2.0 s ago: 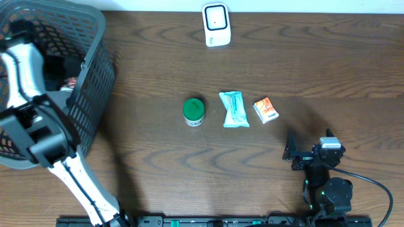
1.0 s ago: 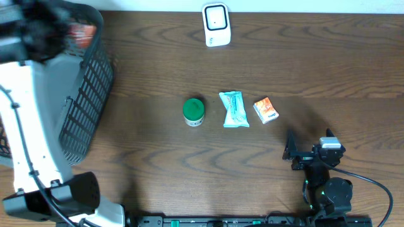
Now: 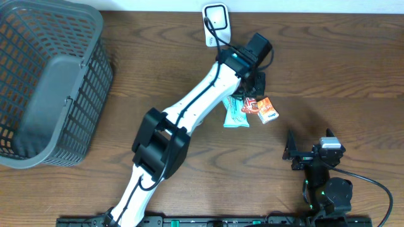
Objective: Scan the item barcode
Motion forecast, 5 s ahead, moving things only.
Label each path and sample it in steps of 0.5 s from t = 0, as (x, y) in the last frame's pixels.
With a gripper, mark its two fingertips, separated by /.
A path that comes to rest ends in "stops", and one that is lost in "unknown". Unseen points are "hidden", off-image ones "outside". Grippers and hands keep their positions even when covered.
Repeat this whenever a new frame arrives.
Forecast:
robot's left gripper: (252, 92)/(254, 92) (250, 101)/(251, 101) (231, 97)/(256, 94) (170, 13)/(211, 4) (25, 4)/outside (7, 41)/(60, 22) outside/(15, 60) outside outside outside outside
robot's right gripper: (290, 130)/(325, 129) (290, 130)/(325, 129) (290, 130)/(325, 129) (291, 129)/(326, 128) (277, 132)/(309, 122) (256, 116)/(286, 106) (199, 112)/(227, 102) (193, 101)/(224, 106) (188, 103)/(219, 109) (189, 100)/(220, 107) (184, 101)/(213, 108)

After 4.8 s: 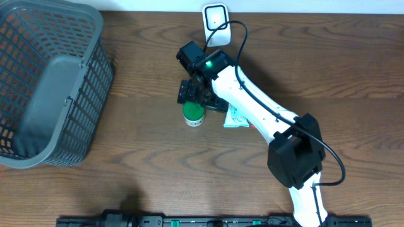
white jar with green lid: (194, 112) (194, 112) (194, 112) (195, 113) (195, 113) (203, 123) (204, 122) (205, 120) (199, 116) (195, 115) (215, 97)
robot's left gripper: outside outside outside outside outside outside (1, 205)/(30, 174) (59, 158)/(84, 135) (73, 160)/(98, 138) stops
robot's right gripper: (185, 101)/(215, 108) (179, 103)/(208, 110) (181, 117)/(203, 121) (184, 117)/(204, 120) (186, 116)/(204, 119) (193, 126)/(211, 128) (193, 124)/(212, 124) (194, 124)/(213, 122) (187, 116)/(208, 114) (182, 118)/(202, 117) (195, 109)/(215, 109)

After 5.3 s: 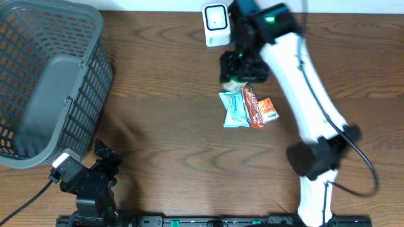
white jar with green lid: (235, 78) hidden hidden hidden hidden hidden hidden hidden (400, 79) (403, 106) (401, 127)
robot's right gripper: (222, 80)/(243, 81) (238, 32)/(266, 31) outside outside outside (202, 10)/(220, 4) (219, 17)/(237, 9) (318, 42)/(340, 45) (401, 73)/outside (398, 113)/outside outside

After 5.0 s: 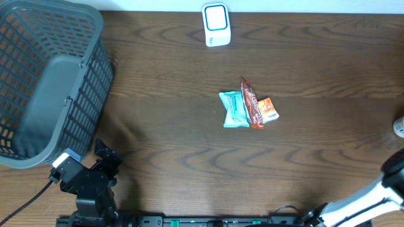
teal packet: (234, 110) (234, 110) (234, 110) (234, 110) (234, 110) (226, 109) (210, 111) (205, 110) stops
robot's right gripper: outside (316, 40)/(346, 58) (222, 89)/(250, 88) (216, 104)/(239, 100) (225, 109)/(240, 106) (234, 109)/(234, 108) (204, 114)/(205, 114) (199, 110)/(200, 111) (205, 107)/(205, 107) (208, 110)/(208, 110) (202, 113)/(202, 113)

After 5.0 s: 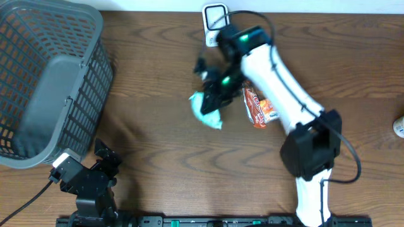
teal packet: (206, 110) (187, 76) (197, 28) hidden hidden (276, 54) (348, 70) (384, 100) (383, 105) stops
robot's right gripper: (202, 113)/(202, 113) (188, 70)/(188, 70) (203, 18)/(203, 18) (211, 8)/(211, 8) (214, 20)/(215, 20) (263, 43)/(263, 43) (364, 65)/(364, 65) (386, 97)/(396, 103) (352, 57)/(383, 72) (254, 65)/(287, 63) (233, 103)/(260, 92)

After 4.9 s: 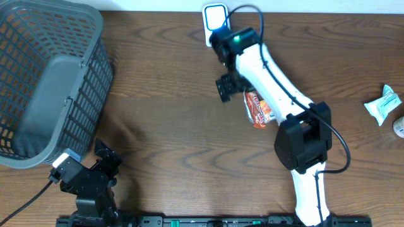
red candy bar: (253, 104) (253, 104) (253, 105) (254, 108) (231, 117) (211, 118) (202, 108) (218, 116) (226, 119) stops
robot's right gripper: (231, 98)/(260, 88) (240, 109)/(262, 99) (245, 105)/(261, 97) (254, 103)/(254, 103) (221, 119)/(221, 119) (207, 116)/(207, 116) (199, 107)/(199, 107) (219, 119)/(219, 119) (219, 104)/(244, 100) (214, 118)/(237, 112) (219, 120)/(233, 116)

